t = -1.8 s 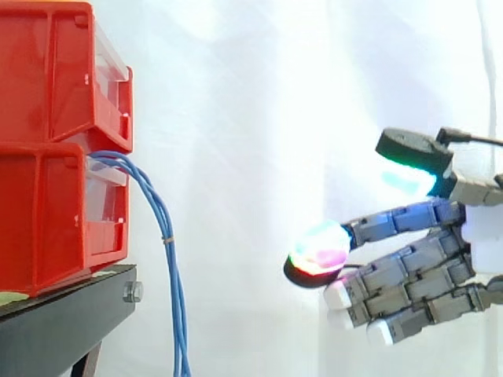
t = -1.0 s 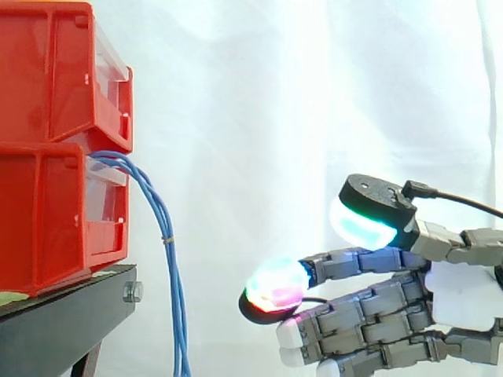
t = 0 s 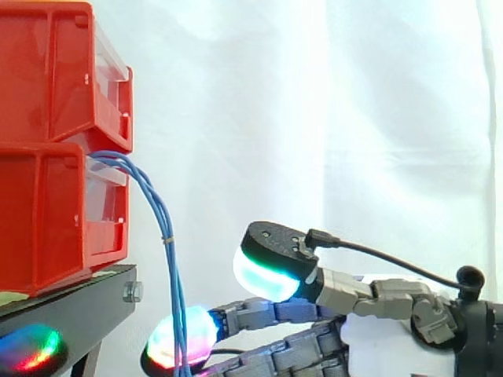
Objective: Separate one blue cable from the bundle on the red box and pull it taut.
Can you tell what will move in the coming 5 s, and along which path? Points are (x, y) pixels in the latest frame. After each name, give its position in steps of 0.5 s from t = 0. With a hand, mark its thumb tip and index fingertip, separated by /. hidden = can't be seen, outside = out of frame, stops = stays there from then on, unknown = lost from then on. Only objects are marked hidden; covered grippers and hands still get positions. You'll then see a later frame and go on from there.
blue cable: (171, 234) (172, 233) (173, 232) (174, 232) (175, 232) (182, 232) (193, 230) (204, 225) (192, 227) (180, 228) (171, 230)
blue cable with tape tag: (168, 238) (170, 237) (171, 236) (172, 236) (173, 236) (180, 234) (192, 231) (203, 225) (190, 223) (176, 220) (167, 219)
blue cable: (167, 236) (169, 236) (170, 236) (171, 235) (172, 235) (179, 234) (192, 232) (203, 228) (190, 230) (176, 232) (166, 235)
five-fingered robot hand: (243, 272)/(163, 330) (232, 269)/(153, 325) (221, 268)/(143, 322) (212, 277)/(141, 324) (202, 287)/(138, 327) (204, 280)/(149, 316) (214, 256)/(168, 291) (221, 213)/(178, 248) (214, 217)/(164, 240) (207, 222)/(151, 233) (203, 214)/(141, 227)

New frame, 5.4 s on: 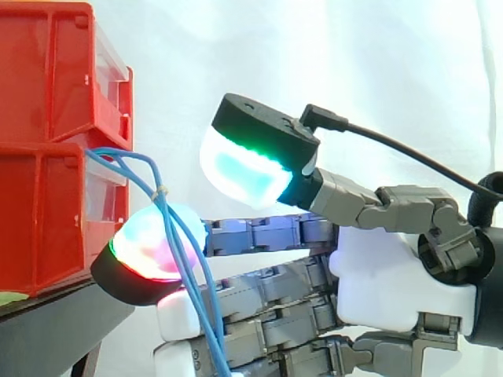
blue cable: (176, 233) (186, 236) (196, 239) (218, 235) (253, 226) (293, 211) (319, 192) (333, 183) (329, 187) (328, 182) (331, 170)
blue cable with tape tag: (173, 220) (180, 226) (188, 233) (213, 232) (254, 221) (300, 204) (330, 186) (347, 177) (344, 181) (343, 175) (345, 166)
blue cable: (172, 237) (183, 240) (194, 244) (216, 244) (251, 235) (291, 213) (318, 192) (334, 183) (335, 190) (333, 185) (332, 172)
five-fingered robot hand: (212, 167)/(147, 224) (215, 174)/(152, 235) (219, 182)/(156, 247) (220, 174)/(158, 241) (222, 149)/(162, 217) (230, 123)/(174, 184) (241, 123)/(190, 157) (249, 127)/(203, 144) (250, 136)/(210, 151) (261, 132)/(218, 146) (278, 123)/(230, 138)

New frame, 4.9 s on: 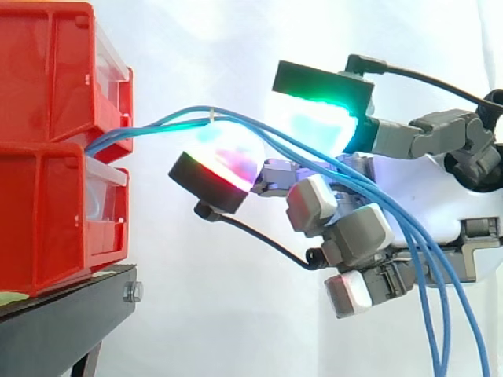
blue cable: (329, 171) (340, 167) (349, 156) (307, 123) (307, 117) (318, 115) (352, 126) (346, 111) (340, 97) (333, 82) (354, 99)
blue cable with tape tag: (343, 167) (354, 163) (359, 152) (297, 131) (297, 128) (214, 240) (207, 246) (204, 245) (201, 245) (198, 244) (207, 243)
blue cable: (329, 174) (341, 163) (334, 149) (318, 136) (184, 201) (188, 209) (178, 210) (176, 210) (173, 210) (171, 210) (169, 212)
five-fingered robot hand: (275, 123)/(225, 136) (288, 127)/(253, 148) (325, 123)/(275, 131) (352, 127)/(317, 137) (361, 125)/(319, 131) (343, 96)/(325, 130) (350, 108)/(327, 130) (344, 96)/(323, 116) (338, 84)/(319, 102) (332, 72)/(314, 89) (343, 75)/(321, 92)

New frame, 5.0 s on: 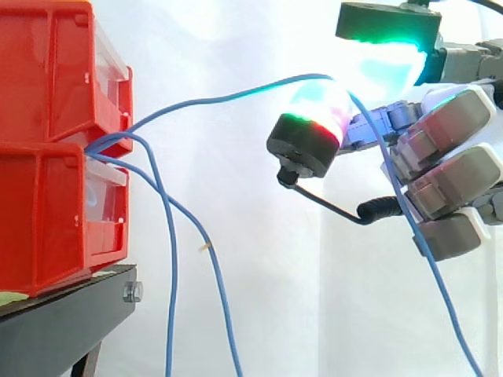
blue cable: (354, 99) (362, 102) (350, 109) (378, 147) (367, 143) (347, 115) (365, 166) (363, 160) (361, 156) stops
blue cable with tape tag: (207, 243) (204, 243) (191, 245) (160, 249) (141, 251) (132, 251) stops
blue cable: (169, 212) (162, 212) (160, 219) (159, 221) (168, 219) (163, 220) stops
five-fingered robot hand: (343, 75)/(321, 92) (346, 81)/(324, 93) (360, 110)/(344, 123) (385, 147)/(374, 161) (377, 143)/(366, 156) (362, 116)/(348, 130) (381, 166)/(362, 180) (377, 161)/(357, 173) (374, 159)/(354, 169) stops

